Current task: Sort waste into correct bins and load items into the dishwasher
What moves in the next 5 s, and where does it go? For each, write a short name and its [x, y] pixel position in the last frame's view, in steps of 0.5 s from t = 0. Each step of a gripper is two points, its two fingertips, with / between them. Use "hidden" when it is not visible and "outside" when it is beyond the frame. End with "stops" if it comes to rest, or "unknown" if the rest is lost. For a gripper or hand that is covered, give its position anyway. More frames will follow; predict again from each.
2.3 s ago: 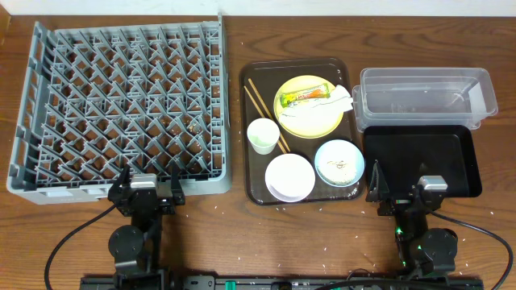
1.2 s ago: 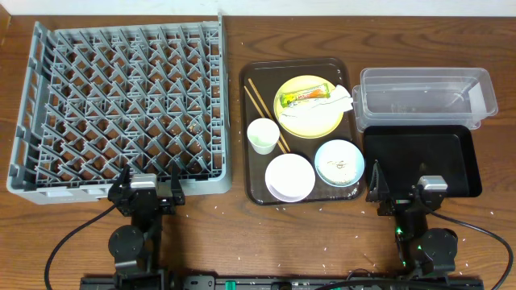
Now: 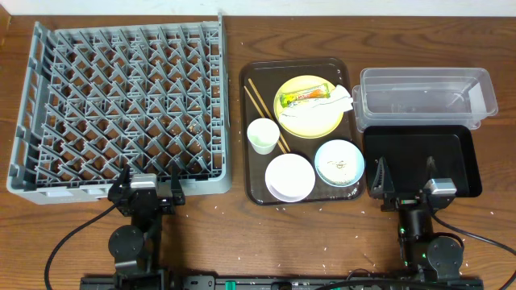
white paper napkin: [320, 106] [320, 106] [320, 106] [320, 106] [320, 106] [319, 107] [316, 109] [317, 105] [361, 91] [406, 106] [414, 104]
green and orange snack wrapper: [305, 95] [305, 95] [305, 95] [305, 95] [305, 95] [305, 95] [305, 100] [305, 108] stops
robot's right gripper: [382, 158]/[426, 157] [388, 131]/[440, 123] [348, 72]/[390, 62] [298, 86]/[331, 79] [311, 86]/[337, 99] [305, 97]/[327, 113] [312, 105]/[317, 108] [315, 109]/[315, 109] [384, 72]/[384, 72] [422, 87]/[432, 108] [369, 56]/[388, 73]

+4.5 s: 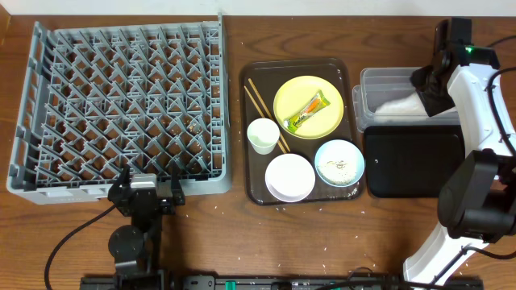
white paper napkin: [406, 106] [414, 104] [419, 101] stops
green and orange snack wrapper: [306, 111] [306, 111] [306, 111] [307, 112] [316, 111] [385, 91] [401, 99] stops
robot's right gripper: [422, 87]/[432, 108] [369, 56]/[388, 73] [298, 85]/[318, 96] [301, 110]/[315, 117] [319, 115]/[319, 115] [402, 73]/[402, 73] [411, 85]/[421, 103] [363, 86]/[381, 95] [316, 140]/[343, 143] [311, 150]/[331, 149] [318, 164]/[331, 163]

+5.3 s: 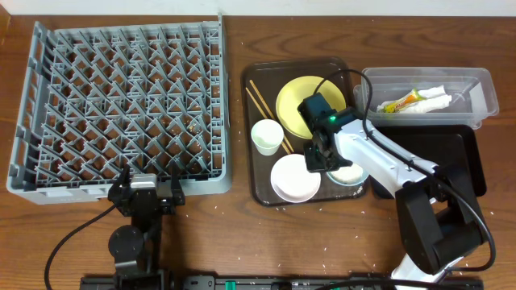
light blue bowl: [347, 163] [349, 158] [376, 154] [402, 151] [420, 148] [425, 147] [427, 147] [430, 145] [432, 143] [411, 134] [355, 136]
rice food scraps: [346, 167] [348, 163] [375, 163] [402, 163] [418, 172] stops
robot's right gripper: [324, 165]/[324, 165] [326, 161]/[326, 161] [378, 132]/[378, 132] [399, 143]/[399, 143] [417, 145]/[417, 145] [426, 144]/[426, 144] [432, 141]/[432, 141] [439, 137]/[439, 137] [442, 134]/[442, 134] [425, 126]/[425, 126] [336, 127]/[336, 127]

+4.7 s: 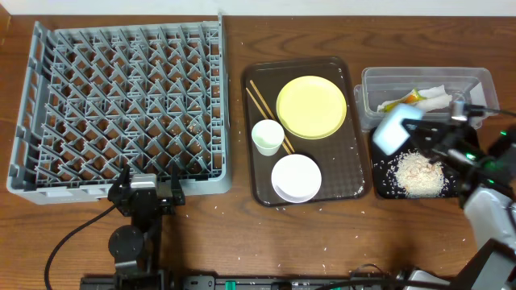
light blue bowl: [397, 129] [327, 141] [332, 140] [341, 151] [342, 155] stops
white cup: [268, 137] [268, 137] [268, 137] [268, 137] [268, 137] [268, 137] [268, 136] [271, 131] [278, 108] [278, 93] [268, 84]
robot's left gripper: [129, 164]/[172, 164] [129, 164]/[172, 164] [129, 164]/[172, 164] [129, 164]/[172, 164] [129, 164]/[172, 164] [129, 164]/[172, 164] [129, 164]/[172, 164] [129, 164]/[172, 164] [134, 165]/[176, 164] [146, 128]/[186, 130] [203, 137]/[211, 114]
robot's right gripper: [403, 121]/[403, 121] [309, 138]/[309, 138] [317, 137]/[317, 137] [318, 154]/[318, 154] [318, 163]/[318, 163] [314, 156]/[325, 154] [281, 109]/[300, 106] [281, 129]/[283, 129] [284, 112]/[284, 112] [296, 98]/[296, 98] [284, 84]/[284, 84]

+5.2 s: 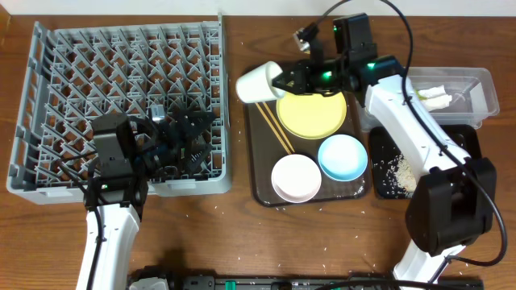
white cup: [260, 83] [250, 92] [236, 104] [218, 119] [220, 118] [221, 113] [209, 101] [198, 122] [196, 145] [199, 163] [200, 165]
robot's left gripper: [210, 142]/[214, 115] [213, 121]/[215, 103] [222, 121]/[220, 102] [224, 124]/[221, 105] [222, 122]/[220, 110] [223, 121]/[222, 109] [204, 106]/[205, 92] [185, 117]/[195, 99] [178, 155]/[201, 143] [181, 162]/[204, 153] [180, 165]/[209, 154]
robot's right gripper: [271, 82]/[271, 82] [258, 90]/[258, 90] [244, 100]/[244, 100] [227, 112]/[227, 112] [227, 115]/[228, 114] [255, 94]/[263, 94] [275, 105]/[292, 103] [279, 105]/[305, 98] [281, 106]/[307, 98] stops

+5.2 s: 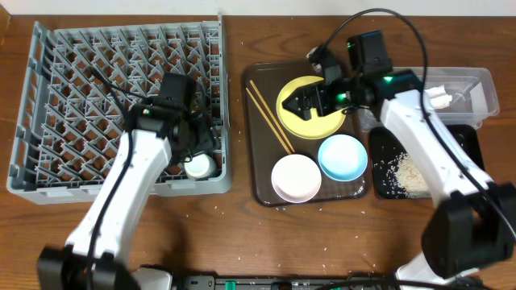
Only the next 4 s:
pale pink bowl: [296, 178] [296, 178] [297, 178] [299, 179] [301, 165] [283, 139] hidden [163, 99] [175, 99]
robot's left gripper: [184, 150]/[213, 140] [235, 152]/[267, 153] [268, 170]/[296, 171] [279, 173]/[298, 172] [284, 173]/[285, 173] [268, 146]/[269, 145] [184, 109]/[186, 109] [142, 103]/[144, 102] [166, 104]/[167, 104]
robot's right gripper: [285, 104]/[310, 96] [310, 88]/[344, 81] [313, 90]/[348, 86] stops

